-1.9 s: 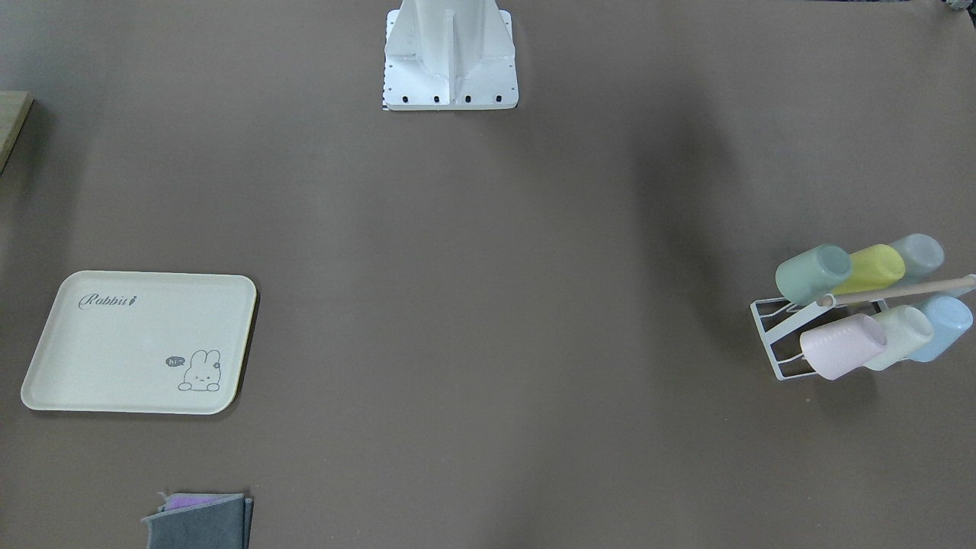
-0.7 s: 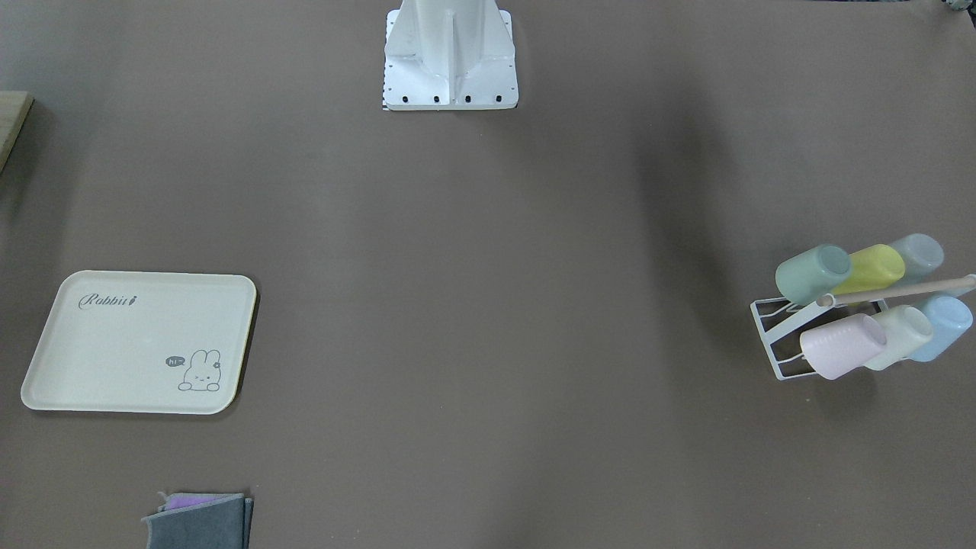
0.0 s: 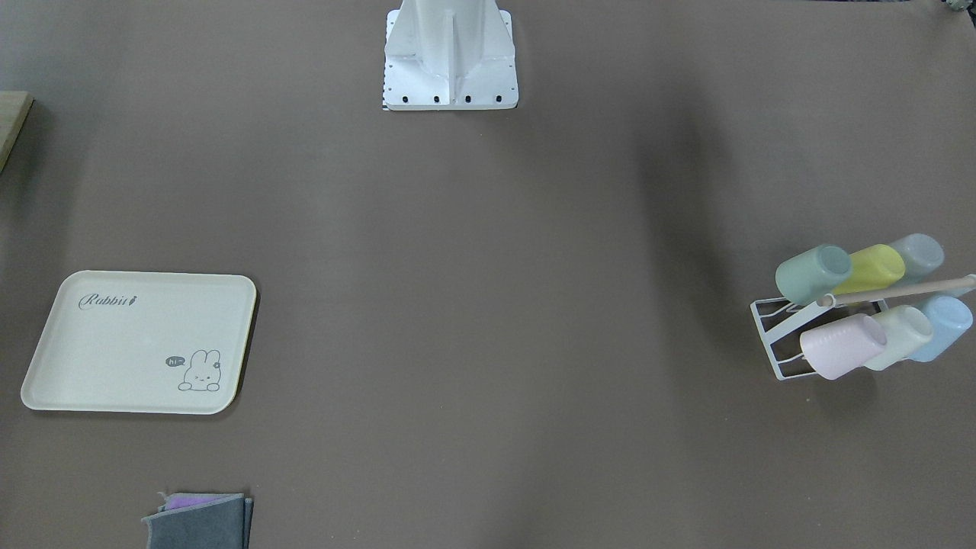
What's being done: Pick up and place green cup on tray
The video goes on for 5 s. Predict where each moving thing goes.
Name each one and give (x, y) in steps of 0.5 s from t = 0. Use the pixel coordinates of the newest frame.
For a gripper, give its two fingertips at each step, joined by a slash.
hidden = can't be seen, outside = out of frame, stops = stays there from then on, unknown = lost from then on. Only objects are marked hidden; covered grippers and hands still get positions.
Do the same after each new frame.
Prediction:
robot's left gripper: outside outside outside outside outside outside outside outside/(945, 125) (924, 101)/(857, 92) (930, 85)/(860, 68) (860, 91)/(809, 64)
robot's right gripper: outside outside outside outside outside outside (13, 356)/outside (51, 354)/(1, 353) (56, 341)/(13, 342) (54, 332)/(30, 333) (63, 334)/(44, 336)

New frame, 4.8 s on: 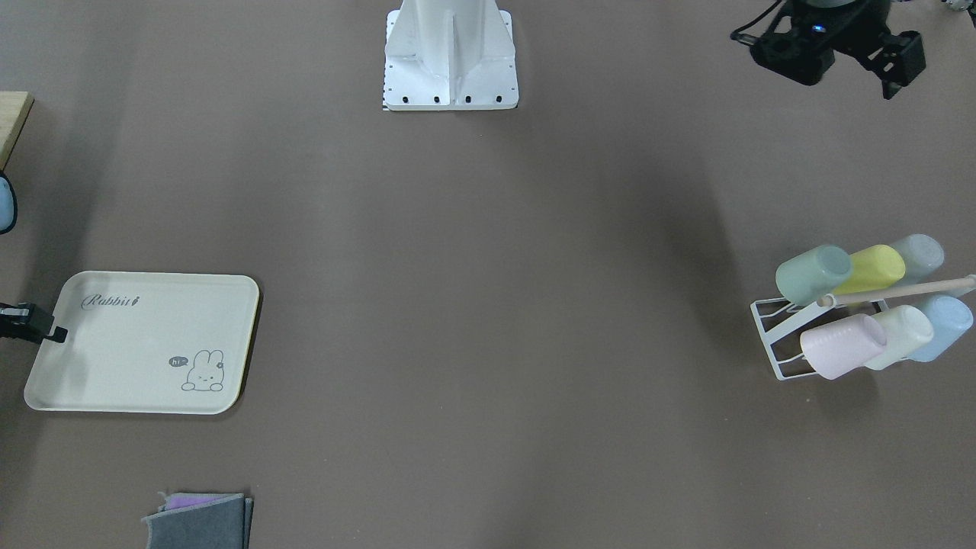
cream rabbit tray: (143, 342) (147, 342) (161, 340) (196, 336) (231, 331) (312, 316) (424, 294) (460, 292) (457, 299) stops
robot's left gripper: (889, 92)/(829, 68) (799, 104)/(767, 73) (730, 150)/(716, 118) (718, 167)/(716, 136) (703, 179)/(713, 149) (695, 198)/(712, 168) (703, 224)/(727, 193) (737, 237)/(766, 209) (745, 239)/(775, 212) (719, 238)/(751, 212) (729, 241)/(762, 213)
robot's right gripper: (60, 335)/(42, 336) (63, 334)/(46, 335) (58, 334)/(53, 334) (60, 334)/(58, 334) (101, 331)/(99, 331) (217, 313)/(215, 313) (343, 293)/(340, 294) (377, 297)/(375, 297) (369, 306)/(367, 307) (359, 309)/(347, 311) (307, 324)/(254, 327)

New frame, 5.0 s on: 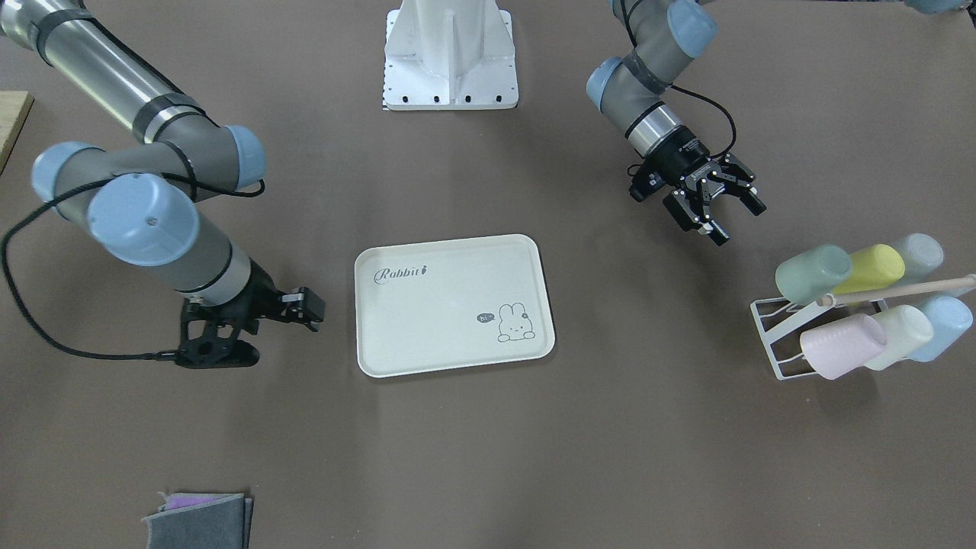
robot's left gripper: (727, 241)/(760, 213) (747, 247)/(779, 217) (760, 251)/(791, 220) (778, 258)/(807, 225) (785, 268)/(812, 235) (797, 276)/(822, 241) (801, 291)/(828, 254) (802, 294)/(828, 257) (807, 294)/(833, 257) (817, 295)/(837, 266) (818, 294)/(837, 266)
robot's right gripper: (318, 323)/(269, 326) (79, 317)/(8, 319) outside outside outside outside outside outside outside outside outside

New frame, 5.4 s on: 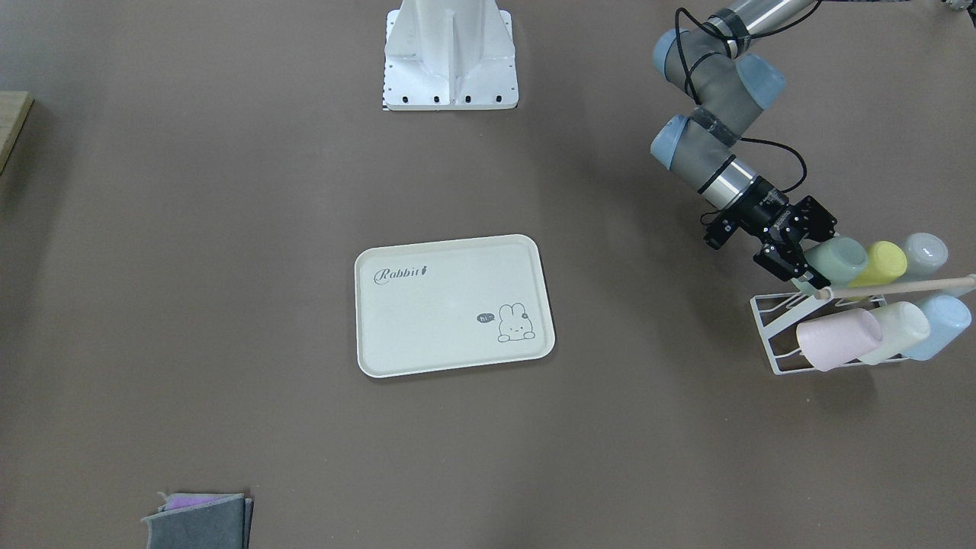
green cup: (830, 265) (830, 262) (830, 259) (831, 254) (835, 245) (840, 236) (822, 230) (780, 227) (738, 224) (661, 198) (578, 181)
robot's left gripper: (826, 285)/(846, 258) (828, 279)/(849, 251) (826, 278)/(849, 251) (828, 273)/(851, 246) (840, 261)/(864, 235) (846, 251)/(871, 229) (827, 248)/(853, 230) (796, 241)/(816, 229) (748, 238)/(756, 231) (663, 213)/(663, 211) (556, 183)/(553, 182)

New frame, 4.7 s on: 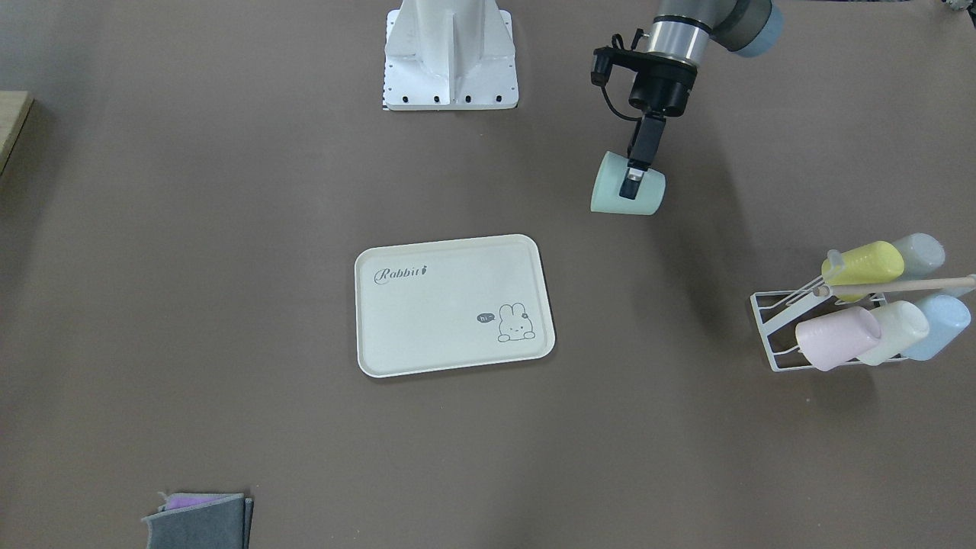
green cup: (627, 186) (550, 178) (473, 170) (433, 176) (427, 195) (421, 213) (421, 233) (428, 254) (434, 275) (439, 288) (441, 290)
robot's left gripper: (628, 198)/(625, 198) (518, 180)/(513, 176) (448, 185)/(438, 169) (443, 193)/(430, 172) (449, 198)/(433, 175) (433, 217)/(416, 192) (434, 274)/(413, 248) (442, 296)/(419, 270) (445, 306)/(423, 279) (450, 310)/(427, 283) (452, 311)/(429, 285)

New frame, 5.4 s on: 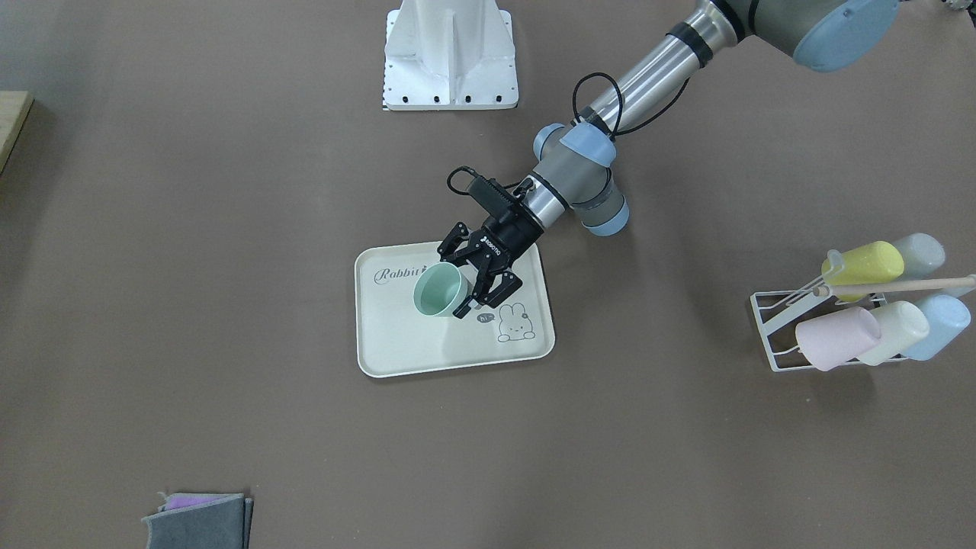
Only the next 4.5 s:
robot's left gripper: (455, 313)/(431, 286) (448, 310)/(425, 283) (444, 309)/(418, 277) (445, 308)/(418, 275) (445, 308)/(413, 270) (396, 308)/(360, 265) (357, 340)/(310, 294) (407, 366)/(348, 319) (586, 363)/(514, 316) (770, 290)/(697, 251)

